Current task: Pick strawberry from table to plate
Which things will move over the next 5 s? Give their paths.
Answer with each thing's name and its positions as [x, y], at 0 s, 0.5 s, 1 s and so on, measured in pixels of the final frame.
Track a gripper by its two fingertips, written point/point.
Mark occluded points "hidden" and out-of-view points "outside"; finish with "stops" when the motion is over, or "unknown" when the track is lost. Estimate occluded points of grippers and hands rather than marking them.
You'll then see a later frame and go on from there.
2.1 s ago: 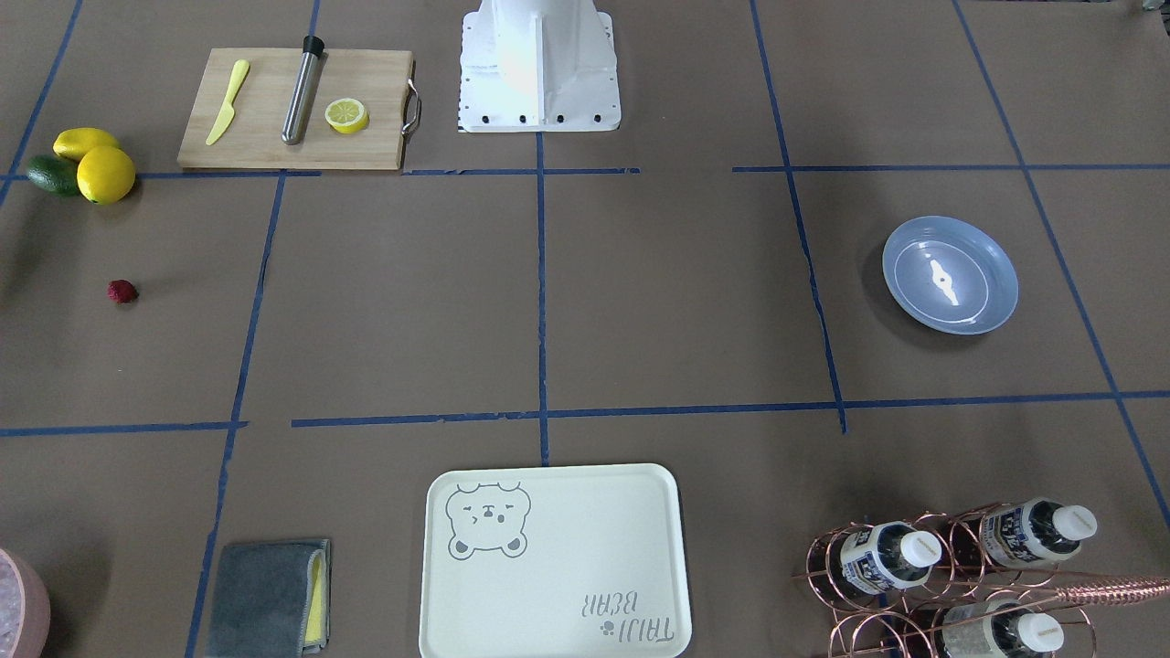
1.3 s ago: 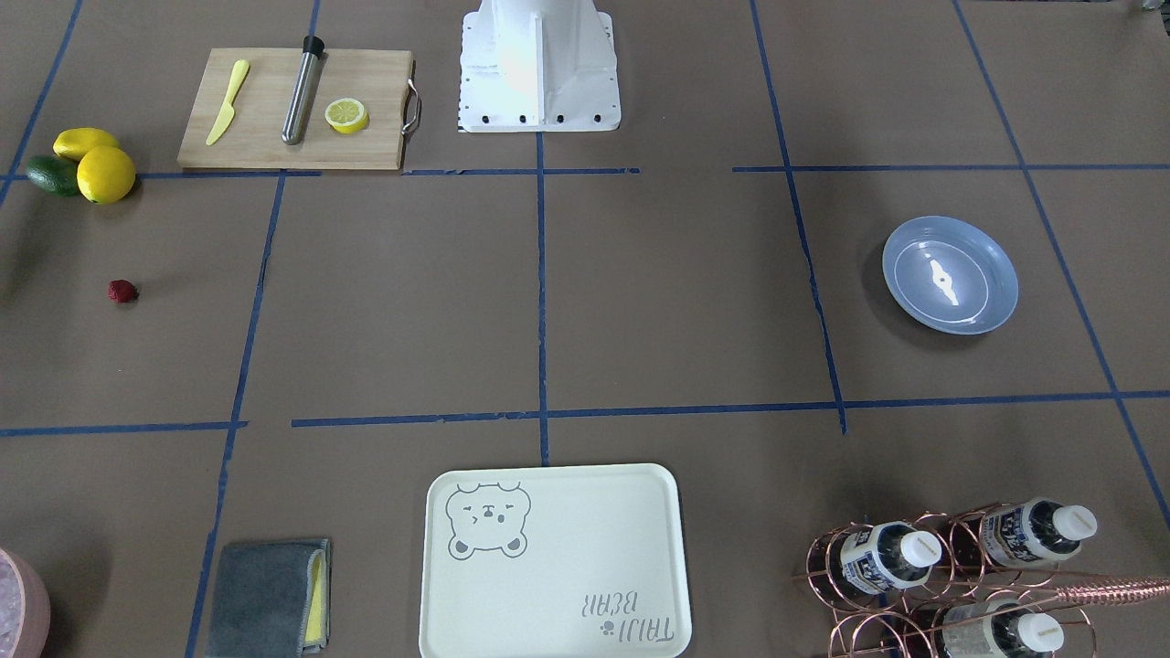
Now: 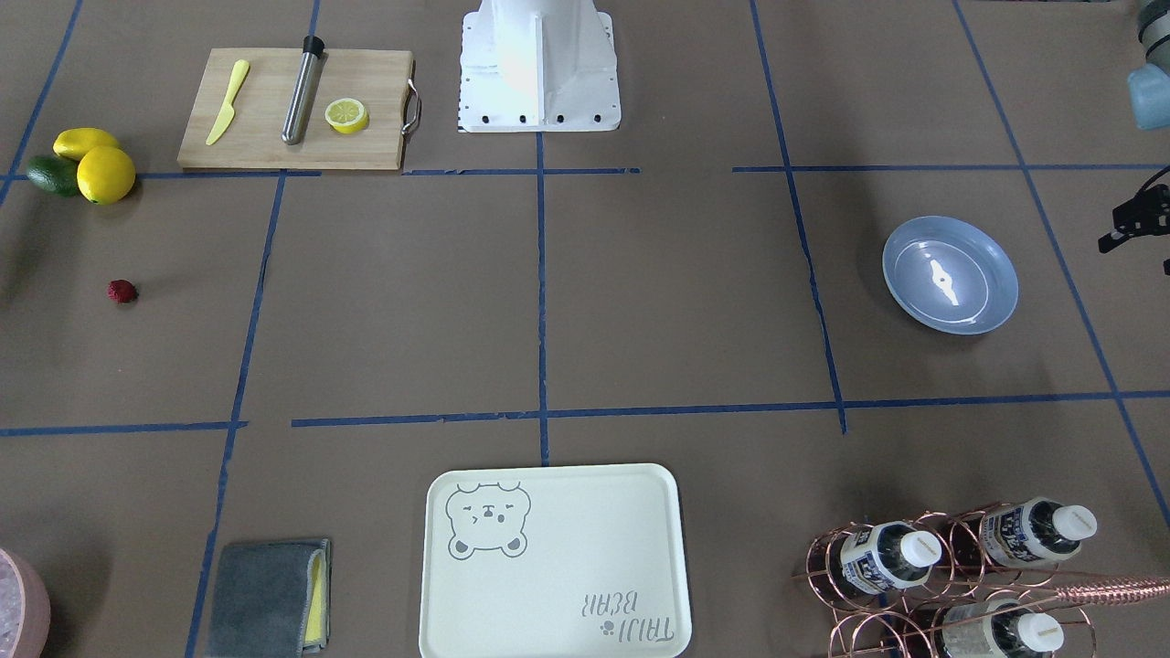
blue plate: [951, 274] [951, 274] [951, 274] [910, 270] [847, 264] [748, 260] [581, 262] [565, 265] [549, 268] [536, 271] [536, 272]
robot's left gripper: [1162, 268]/[1102, 247] [1070, 288]/[1015, 275] [1028, 287]/[980, 275] [989, 278]/[979, 274] [941, 256]/[938, 254] [816, 264]/[813, 263] [642, 257]/[639, 257] [608, 265]/[605, 265] [603, 266]/[600, 266] [600, 263]/[596, 263] [623, 266]/[584, 261]

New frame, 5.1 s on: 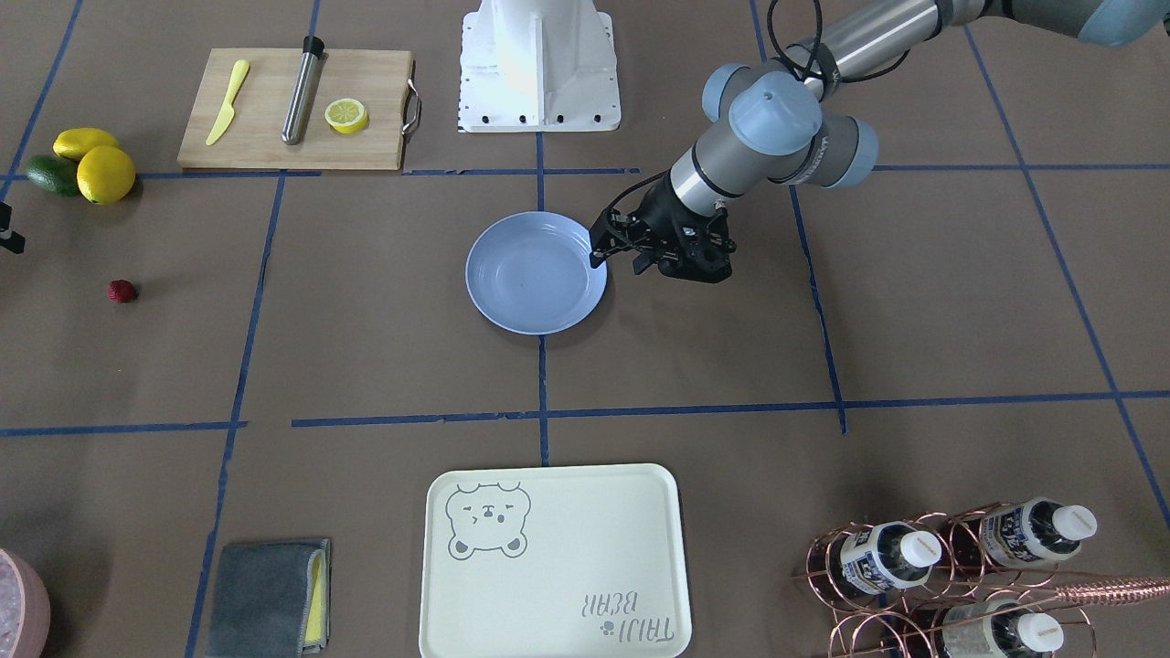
red strawberry: [121, 291] [121, 291] [121, 291] [121, 291] [167, 285] [265, 272] [363, 260] [493, 261] [522, 268] [534, 272] [534, 272]
robot's left gripper: [632, 268]/[593, 261] [671, 267]/[631, 260] [682, 267]/[642, 260] [685, 268]/[645, 261] [688, 269]/[648, 262] [716, 269]/[675, 258] [804, 272]/[763, 258] [825, 271]/[782, 258] stops
robot's right gripper: [16, 247]/outside [110, 280]/[40, 290] [134, 287]/[69, 297] [140, 291]/[86, 300] [131, 295]/[108, 299] [179, 282]/[157, 285] [360, 268]/[339, 271] [508, 268]/[487, 268] [543, 277]/[523, 276] [544, 282]/[524, 280] [552, 280]/[514, 277]

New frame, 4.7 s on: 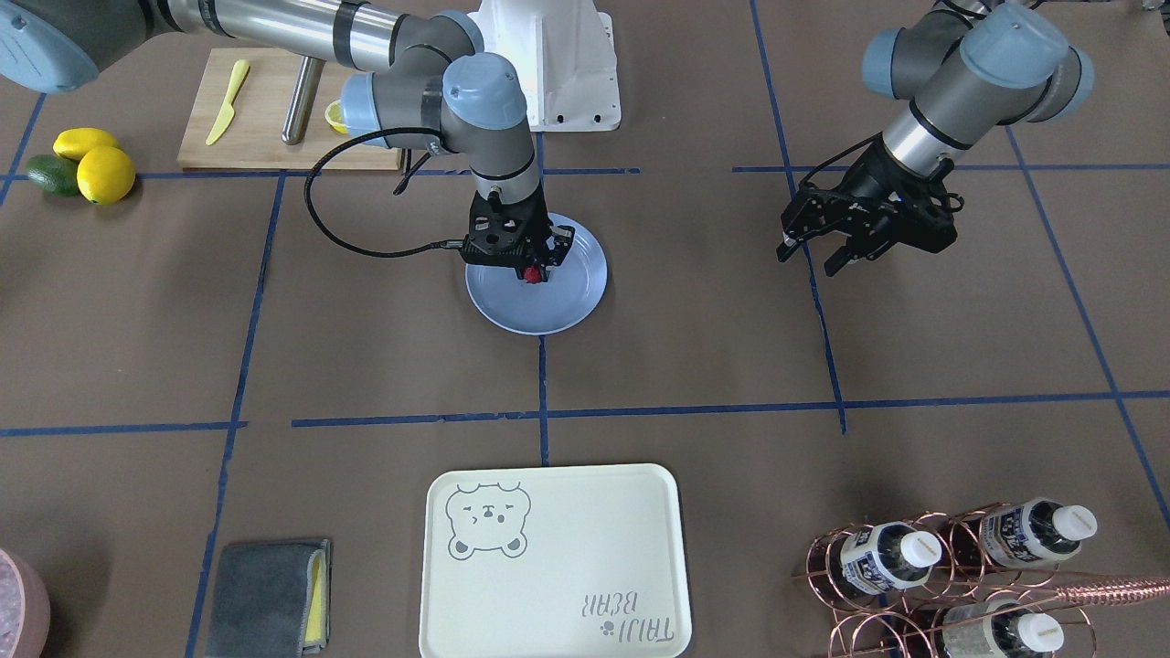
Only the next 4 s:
robot's left gripper: [824, 271]/[780, 257] [824, 271]/[780, 258] [879, 275]/[833, 258] [1048, 265]/[995, 244] outside/[1141, 236] outside outside outside outside
robot's right gripper: [544, 281]/[524, 279] [562, 275]/[505, 271] [481, 271]/[420, 267] [245, 259]/[175, 265] outside outside stops

